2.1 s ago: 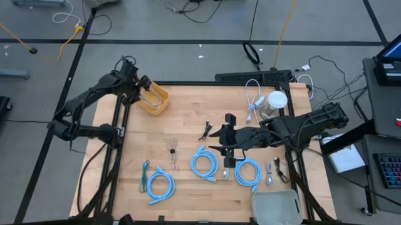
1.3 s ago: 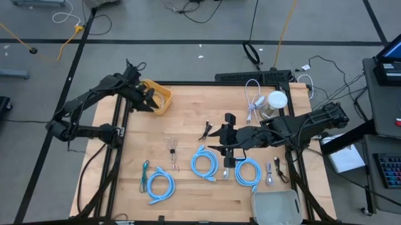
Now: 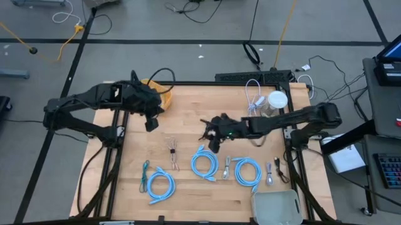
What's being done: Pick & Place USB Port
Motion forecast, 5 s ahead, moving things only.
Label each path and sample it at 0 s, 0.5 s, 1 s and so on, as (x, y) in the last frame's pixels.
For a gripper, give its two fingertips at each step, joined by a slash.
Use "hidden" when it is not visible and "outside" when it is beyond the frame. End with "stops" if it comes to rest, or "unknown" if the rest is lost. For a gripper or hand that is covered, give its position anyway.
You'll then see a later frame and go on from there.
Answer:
small black USB cable: (206, 131) (206, 131) (206, 131) (206, 131) hidden hidden (201, 130) (204, 133) (209, 139) (214, 144) hidden
robot's left gripper: (164, 111)/(164, 112) (161, 127)/(161, 127) (176, 135)/(176, 135) (176, 134)/(176, 134) (176, 134)/(176, 134) (176, 133)/(176, 133) (176, 133)/(176, 133) (176, 132)/(176, 132) (176, 132)/(176, 132) (176, 135)/(176, 135) (176, 135)/(176, 135)
robot's right gripper: (204, 135)/(207, 130) (203, 139)/(205, 133) (211, 133)/(210, 126) (208, 132)/(206, 126) (200, 135)/(198, 129) (200, 135)/(199, 130) (202, 130)/(202, 126) (204, 136)/(203, 132) (203, 141)/(203, 140) (229, 150)/(229, 148) (263, 167)/(263, 166)

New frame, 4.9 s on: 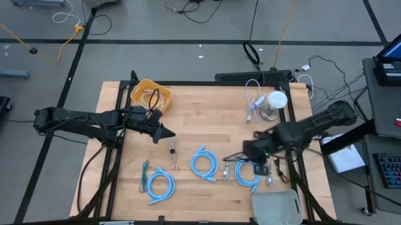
small black USB cable: hidden (268, 179) (280, 200) (280, 216) (276, 215) (271, 215) stops
robot's left gripper: (176, 135)/(176, 136) (176, 135)/(176, 135) (177, 134)/(177, 134) (176, 139)/(176, 139) (175, 140)/(175, 140) (175, 140)/(175, 140) (175, 140)/(175, 140) (176, 131)/(176, 131) (176, 136)/(176, 136) (163, 138)/(163, 138) (166, 135)/(166, 135)
robot's right gripper: (254, 163)/(254, 161) (268, 181)/(268, 179) (286, 201)/(286, 200) (285, 218)/(285, 217) (284, 217)/(284, 217) (281, 219)/(280, 211) (252, 180)/(252, 174) (220, 120)/(222, 114) (203, 138)/(204, 133) (219, 162)/(219, 157) (216, 168)/(216, 163)

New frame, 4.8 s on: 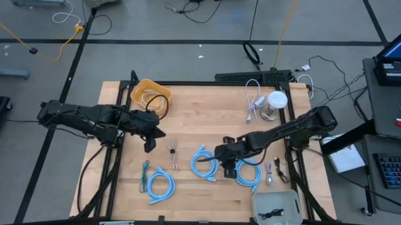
coiled light blue cable: (204, 164) (204, 164) (204, 164) (201, 166) (198, 168) (197, 168) (198, 167) (199, 166) stops
robot's right gripper: (219, 165)/(219, 160) (215, 158)/(216, 154) (216, 158)/(217, 154) (211, 159)/(212, 155) (209, 165)/(210, 161) (208, 160)/(209, 160) (208, 160)/(209, 159) (207, 156)/(207, 156) (203, 166)/(203, 166) (205, 162)/(205, 162) (205, 162)/(205, 162)

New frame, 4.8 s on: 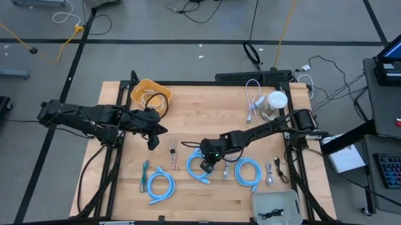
coiled light blue cable: (200, 166) (202, 164) (204, 162) (207, 161) (212, 149) (213, 144) (214, 142) (214, 142) (214, 142) (219, 141) (226, 146)
robot's left gripper: (168, 131)/(168, 131) (167, 131)/(167, 131) (167, 131)/(167, 131) (167, 131)/(167, 131) (167, 131)/(167, 131) (167, 131)/(167, 131) (179, 148)/(180, 149) (196, 148)/(201, 150) (198, 145)/(204, 145) (207, 146)/(215, 145) (214, 143)/(214, 143)
robot's right gripper: (205, 162)/(205, 162) (203, 166)/(203, 166) (212, 162)/(212, 162) (218, 153)/(218, 153) (218, 140)/(218, 140) (210, 144)/(211, 143) (219, 140)/(222, 136) (230, 136)/(233, 132) (237, 137)/(240, 133) (232, 132)/(235, 128) (235, 127)/(237, 123)

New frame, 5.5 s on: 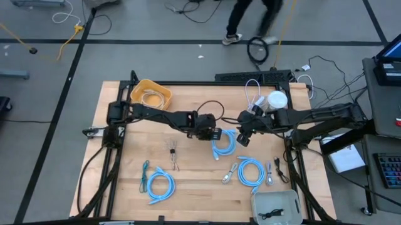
coiled light blue cable: (223, 142) (211, 137) (211, 137) (211, 137) (211, 137) (211, 137) (197, 130) (162, 110) (149, 99) stops
robot's left gripper: (212, 138)/(212, 138) (197, 117)/(197, 117) (195, 130)/(198, 131) (196, 128)/(207, 129) (198, 130)/(206, 131) (198, 134)/(199, 134) (198, 121)/(199, 121) (145, 106)/(146, 106) (133, 98)/(135, 98) (136, 109)/(137, 108) (135, 103)/(137, 103)
robot's right gripper: (236, 127)/(239, 123) (238, 132)/(240, 128) (237, 132)/(239, 128) (237, 133)/(239, 129) (237, 134)/(239, 130) (237, 132)/(239, 128) (236, 132)/(238, 128) (234, 131)/(236, 127) (234, 137)/(235, 133) stops

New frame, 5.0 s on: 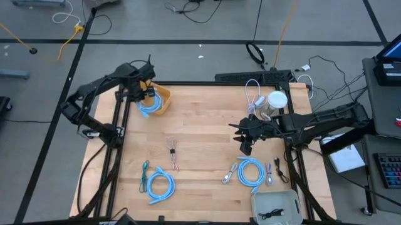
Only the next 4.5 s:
coiled light blue cable: (149, 101) (152, 100) (154, 98) (155, 98) (155, 98) (155, 98) (155, 97) (157, 95) stops
orange plastic basket: (152, 97) (154, 95) (156, 94) (156, 94) (156, 94) (156, 94) (156, 94) (158, 92) stops
coiled white cable: (152, 99) (154, 99) (156, 98) (156, 97) (156, 97) (156, 97) (156, 97) (160, 95) stops
robot's left gripper: (135, 103)/(137, 103) (140, 99)/(142, 99) (141, 99)/(147, 97) (139, 100)/(143, 100) (144, 98)/(146, 98) (143, 114)/(144, 114) (148, 113)/(148, 113) (150, 108)/(150, 108) (157, 108)/(157, 108) (169, 116)/(169, 116)

